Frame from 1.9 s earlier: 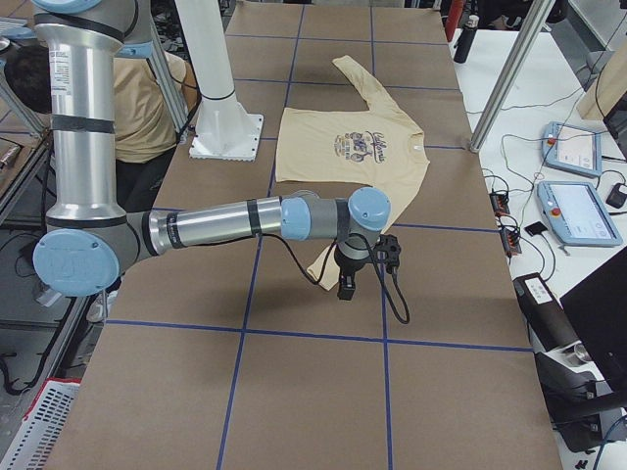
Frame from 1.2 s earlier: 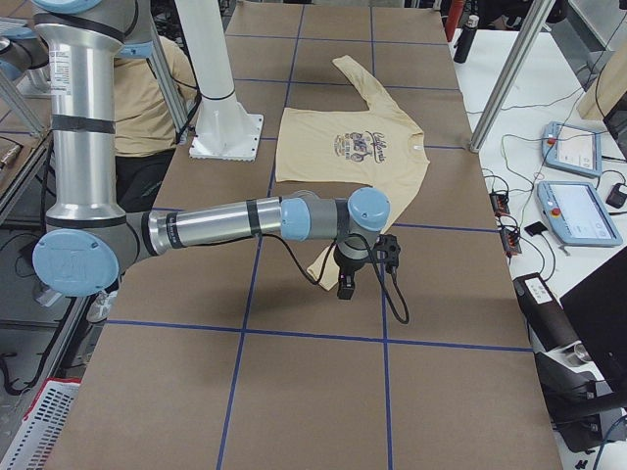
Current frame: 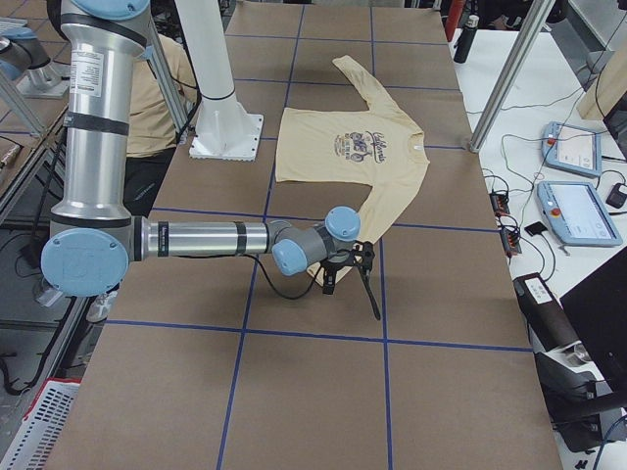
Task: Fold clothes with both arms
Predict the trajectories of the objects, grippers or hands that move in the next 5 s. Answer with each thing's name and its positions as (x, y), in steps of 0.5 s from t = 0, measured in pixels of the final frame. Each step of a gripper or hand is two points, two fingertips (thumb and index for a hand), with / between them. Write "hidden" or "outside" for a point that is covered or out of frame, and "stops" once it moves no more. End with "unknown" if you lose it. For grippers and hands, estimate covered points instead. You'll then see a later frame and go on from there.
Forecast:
yellow long-sleeve shirt: (359, 156) (359, 156) (359, 156) (359, 156) (359, 156) (359, 155) (359, 153) (359, 151) (358, 148) (357, 145) (355, 142)
robot's right gripper: (329, 261)/(327, 288) (336, 268)/(328, 294) (336, 273)/(329, 291) (336, 271)/(328, 290) (334, 273)/(327, 292) (330, 280)/(326, 290) (332, 275)/(331, 275) (356, 218)/(355, 218) (382, 133)/(382, 134) (393, 87)/(393, 88) (385, 86)/(385, 87)

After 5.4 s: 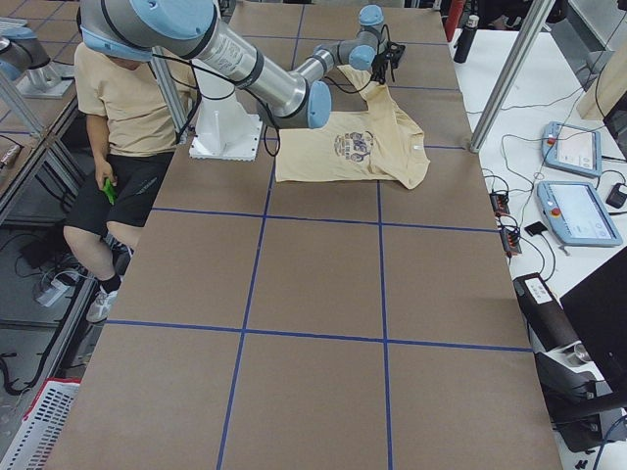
robot's left gripper: outside (373, 1)/(368, 7) (359, 24)/(356, 30) (349, 46)/(347, 53) (349, 54)/(347, 59) (348, 55)/(347, 59) (348, 56)/(347, 59) (347, 56)/(346, 59) (346, 57)/(346, 57) (353, 57)/(353, 57) (372, 70)/(372, 70)
robot's right gripper: (383, 83)/(382, 84) (388, 77)/(381, 89) (394, 84)/(383, 102) (391, 114)/(380, 133) (389, 123)/(377, 142) (389, 124)/(377, 143) (388, 124)/(377, 143) (388, 124)/(377, 144) (388, 124)/(377, 144) (387, 139)/(375, 160) (383, 172)/(373, 195)

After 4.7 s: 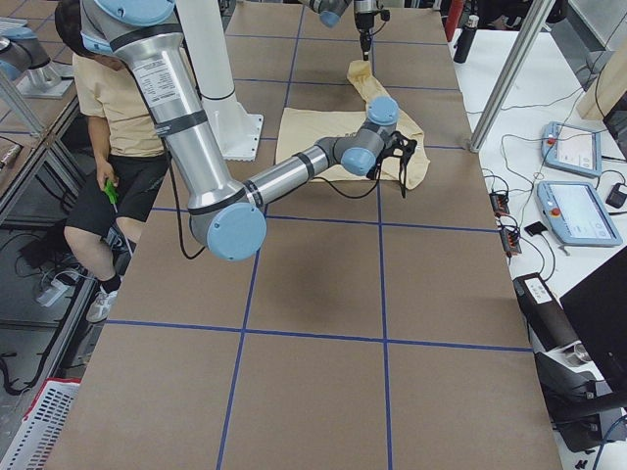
green-handled reacher tool: (122, 228) (124, 226) (125, 225) (125, 225) (126, 223) (128, 222) (130, 221) (133, 218) (135, 215) (134, 218) (130, 224)
hand on the left: (118, 184)/(104, 190) (119, 185)/(106, 191) (120, 185)/(107, 191) (120, 185)/(106, 191) (122, 183)/(108, 190) (122, 183)/(111, 190) (123, 184)/(112, 190) (125, 183)/(115, 190) stops
robot's left gripper: (364, 61)/(364, 61) (371, 78)/(371, 78) (371, 106)/(371, 106) (372, 128)/(372, 128) (373, 144)/(373, 144) (375, 154)/(375, 154) (372, 155)/(378, 156) (365, 137)/(375, 139) (366, 109)/(372, 111) (369, 102)/(375, 105) (370, 102)/(375, 105)
robot's right gripper: (385, 153)/(374, 174) (381, 186)/(373, 209) (380, 202)/(373, 226) (379, 207)/(372, 231) (377, 216)/(370, 241) (376, 218)/(370, 243) (376, 219)/(369, 244) (368, 197)/(358, 220) (331, 170)/(317, 189) (302, 166)/(287, 182) (293, 169)/(278, 184)

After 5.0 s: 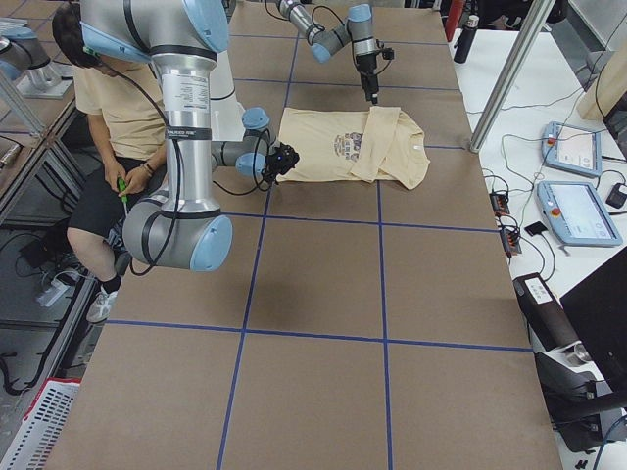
green-handled reacher tool: (130, 224) (137, 216) (138, 215) (139, 215) (139, 215) (139, 215) (138, 216) (127, 231) (97, 273) (80, 299) (83, 299)
hand on the left: (125, 181)/(118, 191) (126, 181)/(120, 191) (127, 181)/(121, 191) (128, 181)/(122, 191) (128, 181)/(122, 191) (128, 181)/(122, 191) (128, 182)/(122, 191) (121, 187)/(114, 196) (105, 202)/(93, 208) (96, 211)/(83, 215) (98, 210)/(85, 215)
robot's left gripper: (370, 102)/(375, 105) (369, 102)/(375, 105) (370, 102)/(375, 105) (370, 102)/(375, 104) (370, 102)/(375, 104) (370, 102)/(375, 104) (370, 102)/(375, 104) (370, 102)/(375, 104) (369, 101)/(375, 104) (357, 94)/(364, 96) (323, 100)/(330, 105)
robot's right gripper: (293, 169)/(278, 184) (290, 170)/(275, 184) (288, 171)/(274, 185) (288, 170)/(274, 184) (286, 170)/(272, 184) (285, 171)/(271, 185) (284, 173)/(273, 184) (282, 176)/(276, 181) (279, 178)/(279, 178) stops

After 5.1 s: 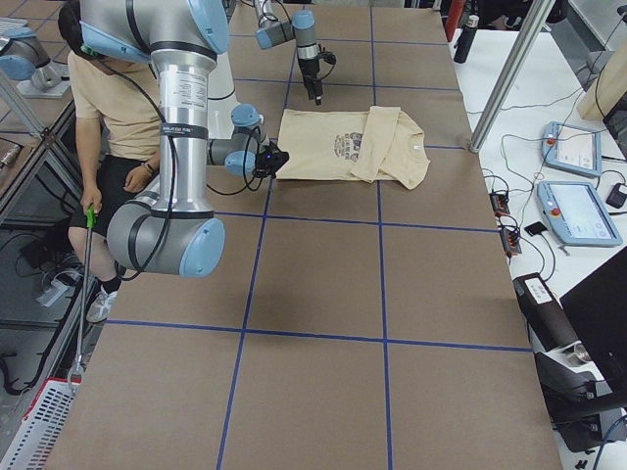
yellow long-sleeve shirt: (352, 146) (352, 146) (352, 146) (352, 146) (352, 146) (352, 146) (353, 145) (365, 145) (375, 145) (381, 145) (386, 146)
green-handled reacher tool: (83, 299) (94, 279) (105, 261) (115, 245) (124, 230) (133, 214) stops
hand on the left: (99, 210)/(86, 214) (105, 197)/(93, 201) (112, 185)/(100, 189) (127, 176)/(116, 182) (141, 166)/(131, 174) (155, 157)/(147, 167) (156, 157)/(146, 165) (162, 155)/(153, 165) (156, 143)/(149, 149) (138, 119)/(133, 116) (119, 96)/(118, 84)
robot's left gripper: (313, 101)/(319, 106) (296, 102)/(301, 108) (290, 105)/(295, 111) (285, 108)/(289, 113) (286, 109)/(289, 114) (286, 111)/(288, 113) (284, 108)/(284, 108) (319, 90)/(319, 90) (361, 85)/(361, 85) (380, 89)/(381, 89) (399, 94)/(399, 94)
robot's right gripper: (274, 177)/(274, 177) (274, 177)/(274, 177) (274, 177)/(274, 177) (274, 177)/(274, 177) (274, 177)/(274, 177) (274, 177)/(274, 177) (275, 172)/(275, 172) (301, 163)/(301, 163) (352, 156)/(352, 157) (389, 165)/(388, 165) (405, 169)/(405, 169)

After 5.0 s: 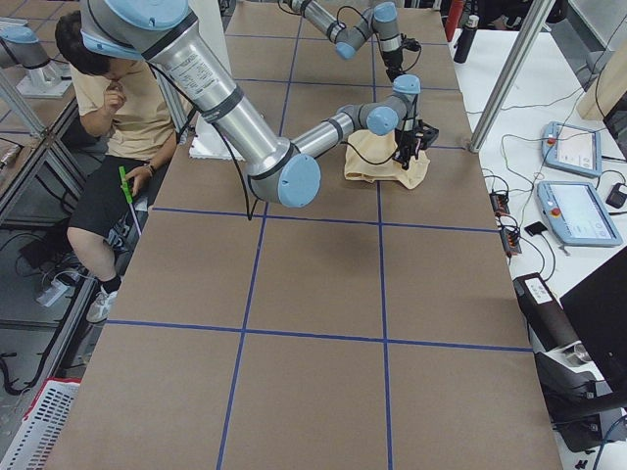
hand on the left: (120, 96)/(118, 84) (119, 96)/(116, 84) (118, 95)/(114, 83) (119, 112)/(114, 106) (122, 147)/(117, 151) (124, 172)/(119, 183) (124, 173)/(119, 184) (124, 173)/(120, 186) (124, 173)/(120, 185) (120, 169)/(113, 178) (115, 164)/(104, 167)
hand on the right: (125, 177)/(132, 194) (125, 177)/(132, 194) (125, 177)/(132, 194) (124, 177)/(132, 194) (124, 176)/(132, 194) (124, 175)/(132, 194) (124, 176)/(133, 194) (124, 176)/(133, 194) (124, 176)/(133, 194) (121, 174)/(128, 191) (118, 170)/(120, 185)
robot's left gripper: (399, 94)/(399, 94) (405, 99)/(405, 99) (404, 102)/(404, 102) (403, 104)/(403, 104) (401, 101)/(406, 104) (405, 91)/(410, 93) (400, 83)/(405, 85) stops
robot's right gripper: (405, 169)/(405, 169) (413, 173)/(413, 173) (418, 177)/(418, 177) (419, 178)/(419, 178) (422, 172)/(418, 177) (425, 161)/(416, 175) (415, 165)/(406, 181) (388, 159)/(379, 176) (374, 162)/(363, 177) (363, 165)/(351, 179) (354, 168)/(343, 180)

